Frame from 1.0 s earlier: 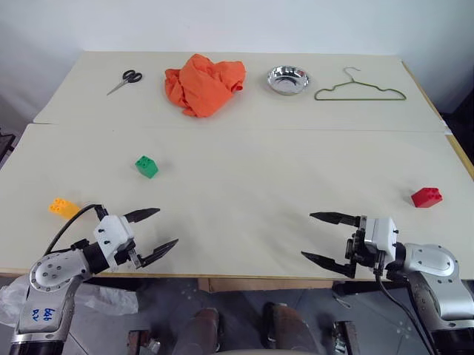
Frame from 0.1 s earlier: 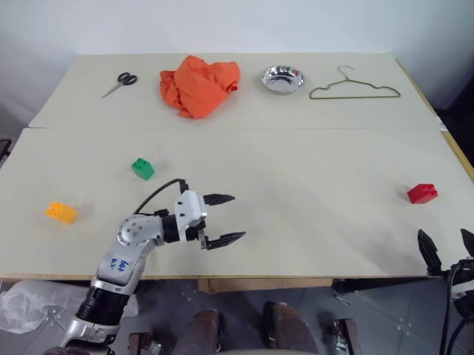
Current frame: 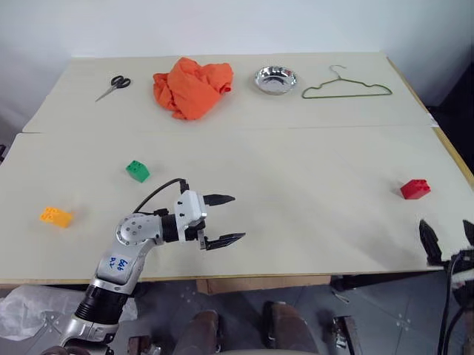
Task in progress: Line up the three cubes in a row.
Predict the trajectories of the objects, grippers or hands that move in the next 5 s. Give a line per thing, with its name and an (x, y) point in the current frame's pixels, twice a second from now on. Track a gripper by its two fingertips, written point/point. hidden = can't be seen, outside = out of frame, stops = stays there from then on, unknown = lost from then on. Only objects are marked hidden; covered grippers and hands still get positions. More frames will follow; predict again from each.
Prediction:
red toy block: (416, 189) (428, 194) (413, 189) (411, 189) (382, 193) (332, 202) (283, 210) (271, 209) stops
green toy block: (138, 171) (146, 169) stops
yellow toy block: (56, 217) (65, 211) (61, 214) (61, 214) (62, 214) (63, 212) (64, 210) (60, 213) (59, 214) (64, 210) (60, 212)
left gripper: (236, 198)/(246, 234) (241, 203)/(250, 238) (239, 205)/(249, 240) (238, 205)/(248, 240) (227, 207)/(238, 242) (209, 211)/(221, 245) (192, 214)/(205, 248) (175, 207)/(193, 238) (139, 207)/(167, 229) (75, 231)/(112, 232) (112, 168)/(143, 174)
right gripper: (464, 220)/(421, 219) (440, 189)/(407, 190) (423, 180)/(412, 183) (430, 180)/(400, 185) (398, 183)/(371, 190) (341, 191)/(324, 205) (284, 200)/(277, 220) (270, 193)/(269, 219) (273, 185)/(276, 219) (300, 184)/(297, 218) (303, 181)/(298, 217)

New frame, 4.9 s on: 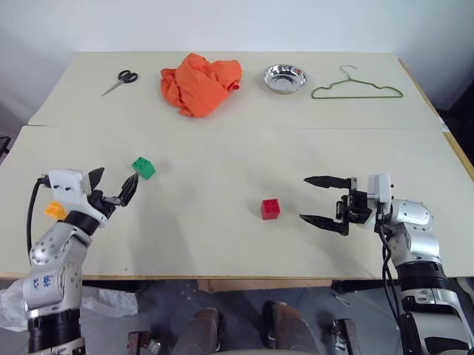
green toy block: (144, 168) (151, 172) (196, 191) (220, 205) stops
yellow toy block: (60, 212) (60, 212) (65, 209) (69, 207) (61, 211) (61, 210) (68, 206) (56, 213) (71, 214) (154, 208) (176, 205)
left gripper: (104, 168)/(138, 173) (144, 171)/(166, 179) (193, 187)/(202, 200) (218, 198)/(223, 215) (200, 185)/(200, 213) (123, 204)/(141, 223) (34, 247)/(70, 244) (36, 215)/(71, 218) (62, 210)/(85, 213) (153, 198)/(161, 214) (178, 195)/(182, 213)
right gripper: (304, 180)/(299, 215) (304, 189)/(298, 225) (319, 205)/(309, 242) (321, 210)/(309, 246) (314, 205)/(303, 242) (295, 199)/(291, 240) (278, 197)/(279, 240) (273, 201)/(274, 244) (279, 200)/(276, 242) (295, 204)/(289, 245) (304, 209)/(295, 248)

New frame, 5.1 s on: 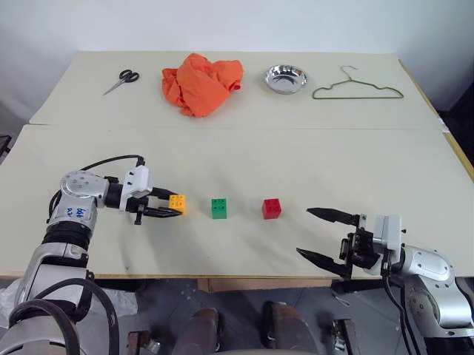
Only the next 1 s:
left gripper: (179, 195)/(183, 213) (178, 195)/(176, 226) (129, 183)/(136, 219)
right gripper: (306, 210)/(296, 248) (301, 206)/(293, 246) (310, 194)/(311, 237)

